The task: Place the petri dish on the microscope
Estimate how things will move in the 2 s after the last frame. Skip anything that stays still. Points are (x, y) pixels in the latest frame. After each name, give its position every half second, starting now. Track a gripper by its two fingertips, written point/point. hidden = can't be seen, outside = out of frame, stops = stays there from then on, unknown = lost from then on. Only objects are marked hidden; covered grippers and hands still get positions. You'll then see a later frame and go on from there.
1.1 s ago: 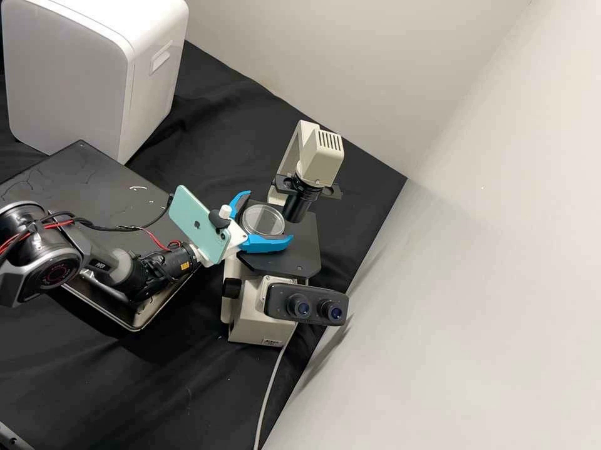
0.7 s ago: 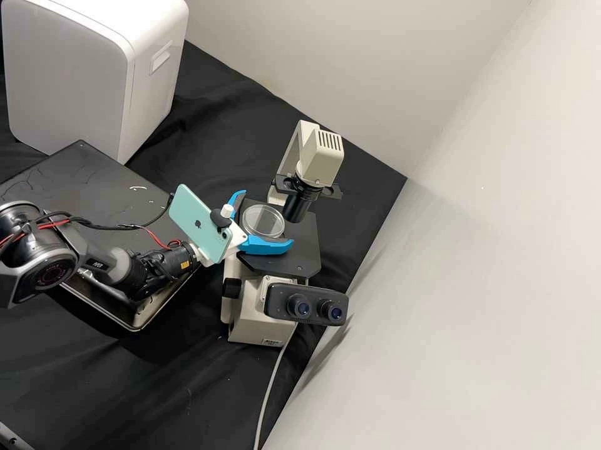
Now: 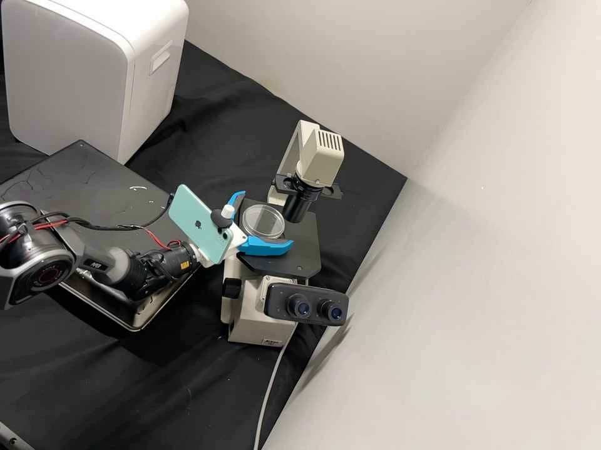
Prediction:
clear round petri dish: (263, 222) (265, 224) (269, 226) (271, 228) (272, 230)
blue two-finger gripper: (244, 192)/(293, 242) (251, 197)/(299, 247) (255, 198)/(303, 248) (257, 201)/(303, 253) (258, 205)/(303, 258)

